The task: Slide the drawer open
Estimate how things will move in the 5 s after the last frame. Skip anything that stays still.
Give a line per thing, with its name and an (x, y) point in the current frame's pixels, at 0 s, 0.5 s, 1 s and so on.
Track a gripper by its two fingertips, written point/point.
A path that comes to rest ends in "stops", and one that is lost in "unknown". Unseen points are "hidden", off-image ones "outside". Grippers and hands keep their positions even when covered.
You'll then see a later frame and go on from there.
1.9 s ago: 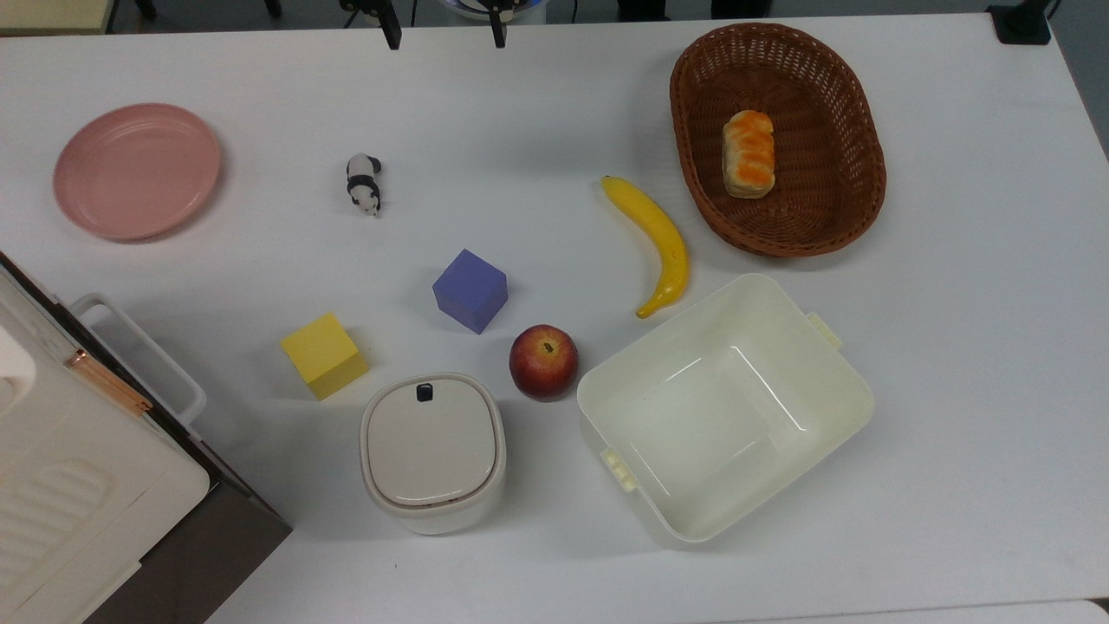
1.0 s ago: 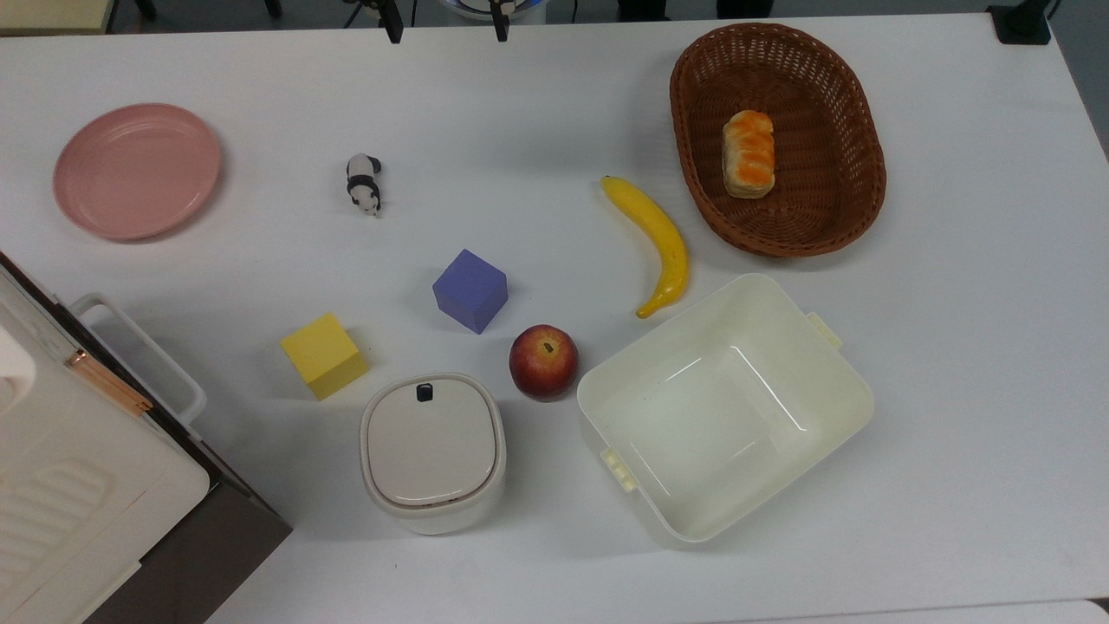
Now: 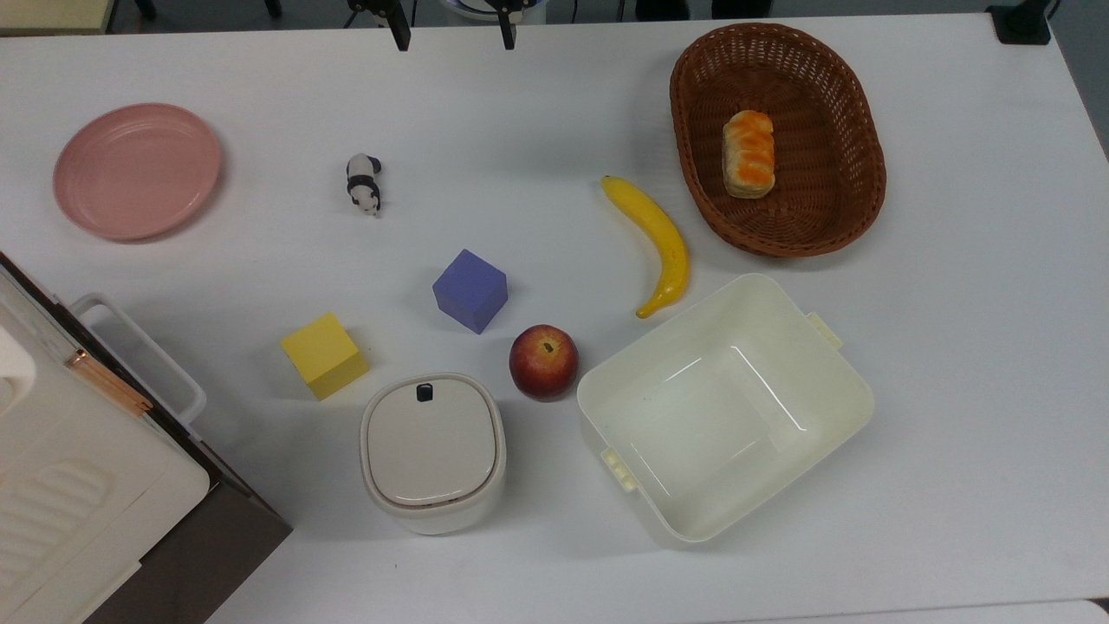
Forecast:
gripper: (409, 45)/(506, 44) (410, 45)/(506, 44) (382, 55)/(480, 38) (300, 106)/(387, 67) (241, 185)/(324, 147) (209, 237)/(292, 201) (168, 269)/(256, 238) (136, 303)/(227, 275) (126, 313)/(218, 286) (115, 327)/(207, 302) (116, 337)/(207, 311)

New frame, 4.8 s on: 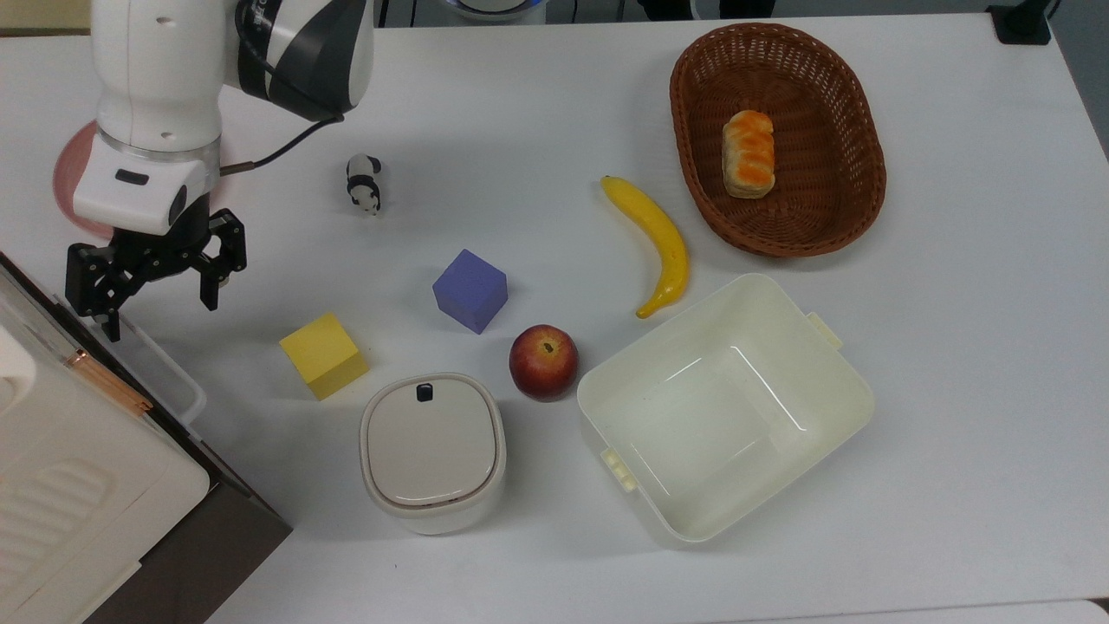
wooden drawer with white handle: (71, 414) (71, 414) (71, 414) (71, 414) (71, 414) (74, 411) (82, 404) (94, 397) (108, 385) (120, 374) (132, 366)
gripper: (112, 334)/(205, 309) (119, 339)/(209, 313) (122, 343)/(210, 314) (128, 344)/(204, 319) (129, 344)/(202, 320) (131, 345)/(202, 321) (143, 350)/(213, 325) (158, 353)/(226, 327) (181, 353)/(245, 325) (204, 349)/(267, 320) (216, 348)/(276, 317)

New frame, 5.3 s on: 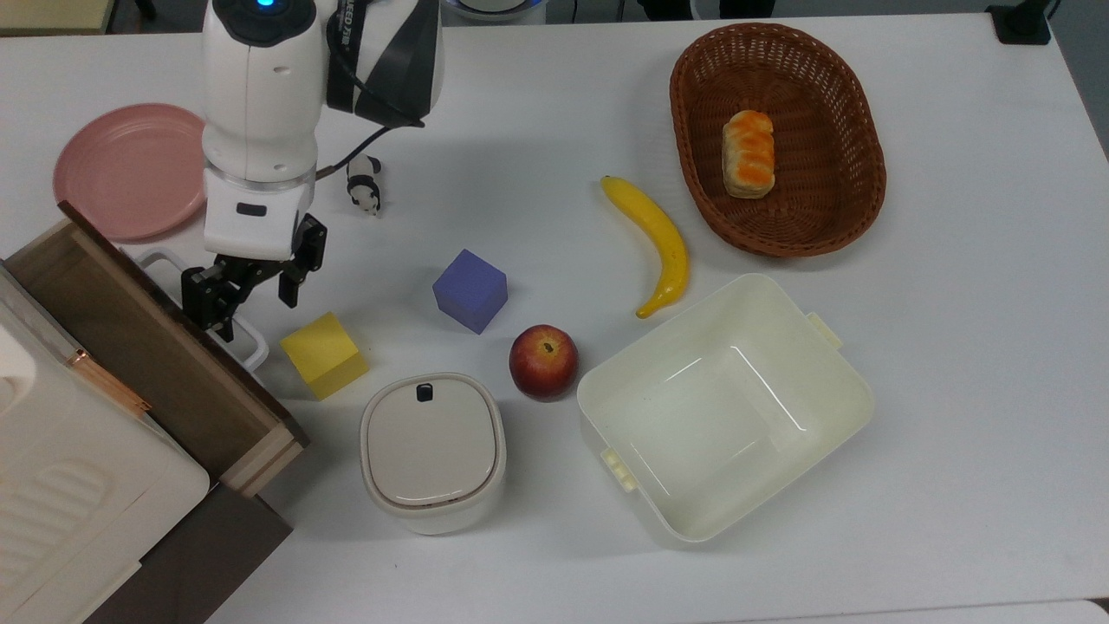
wooden drawer with white handle: (139, 361) (162, 344) (166, 340) (168, 340) (180, 334) (182, 333) (180, 334) (180, 335) stops
gripper: (225, 340)/(285, 309) (254, 325)/(310, 291) (257, 322)/(312, 289) (259, 323)/(314, 289) (273, 319)/(328, 286) (273, 318)/(331, 282) (272, 317)/(332, 281) (262, 314)/(325, 278) (247, 307)/(314, 274) (274, 301)/(339, 266) (345, 227)/(414, 198)

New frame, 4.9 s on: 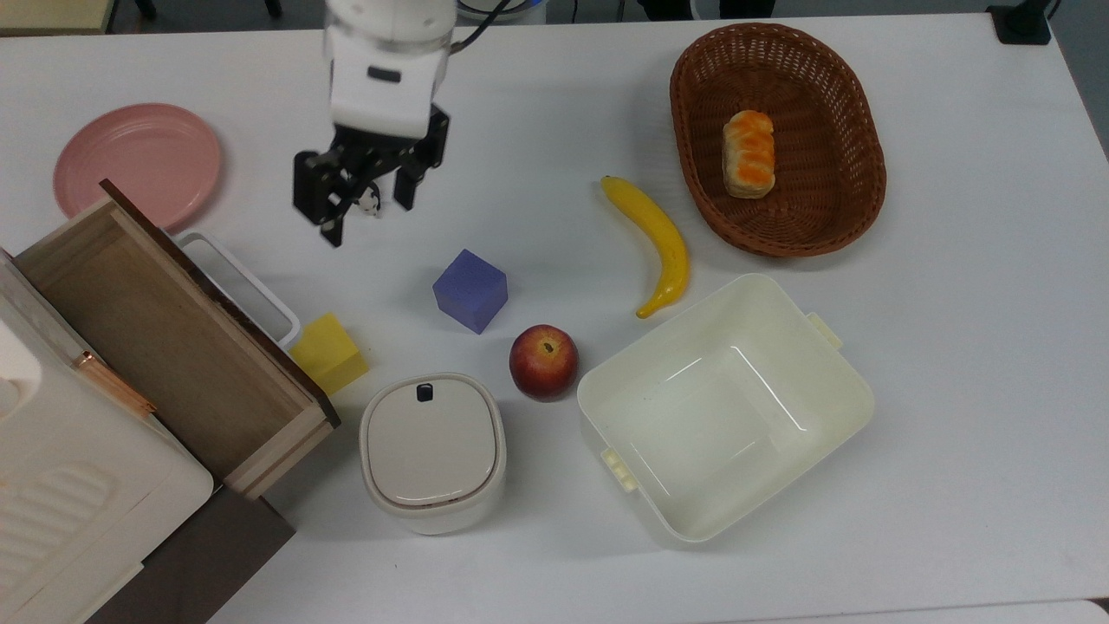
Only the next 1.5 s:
gripper: (331, 239)/(399, 207) (406, 165)/(482, 144) (391, 116)/(484, 112) (370, 73)/(469, 85)

